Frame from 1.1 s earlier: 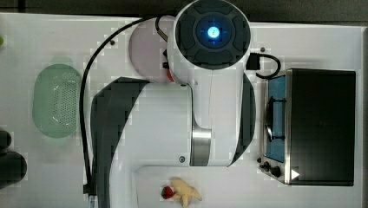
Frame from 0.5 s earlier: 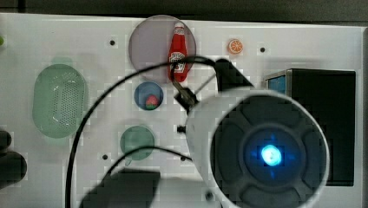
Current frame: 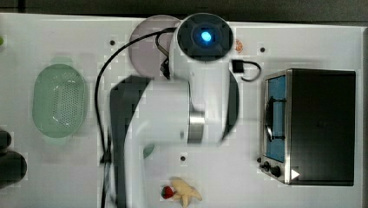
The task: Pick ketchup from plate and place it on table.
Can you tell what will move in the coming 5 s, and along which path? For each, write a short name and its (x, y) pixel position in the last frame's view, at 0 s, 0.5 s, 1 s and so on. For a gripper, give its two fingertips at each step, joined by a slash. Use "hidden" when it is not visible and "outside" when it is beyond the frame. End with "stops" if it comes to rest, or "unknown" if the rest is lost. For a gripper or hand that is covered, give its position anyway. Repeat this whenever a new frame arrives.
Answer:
gripper: (201, 100)/(175, 78) (192, 91)/(166, 80) (192, 74)/(166, 69) (193, 67)/(170, 64) (190, 59)/(167, 58) (187, 54)/(169, 54) (186, 53)/(170, 53) (182, 60)/(164, 58) (196, 49)/(171, 45) (218, 86)/(195, 80) (214, 118)/(195, 112)

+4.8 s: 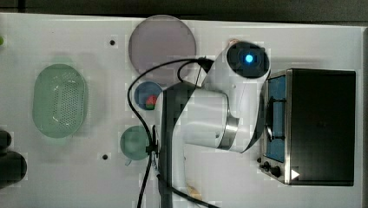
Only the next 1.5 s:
gripper: (216, 111)/(196, 105) (213, 122)/(195, 117) (209, 123)/(193, 118) (213, 123)/(189, 116)

